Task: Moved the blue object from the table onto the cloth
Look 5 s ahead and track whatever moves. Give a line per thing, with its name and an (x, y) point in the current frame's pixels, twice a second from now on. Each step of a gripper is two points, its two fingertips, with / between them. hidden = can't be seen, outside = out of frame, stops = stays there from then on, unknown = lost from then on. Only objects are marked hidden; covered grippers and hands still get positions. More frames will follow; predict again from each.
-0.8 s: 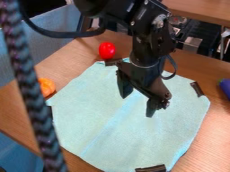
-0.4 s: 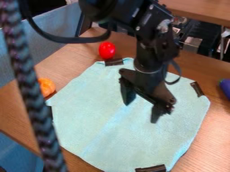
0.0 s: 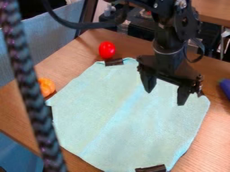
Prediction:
blue-purple toy eggplant: (229, 89) (229, 89) (229, 89) (229, 89) (229, 89) (228, 89) (227, 87) (222, 88) (202, 91) (182, 93) (170, 95)
black robot gripper: (149, 92)/(180, 105) (163, 93)/(194, 101) (203, 99)/(229, 103) (229, 100)/(229, 101) outside outside (227, 97)/(229, 88) (215, 92)/(227, 84) (193, 93)/(210, 86) (170, 95)/(194, 88) (157, 96)/(184, 90)

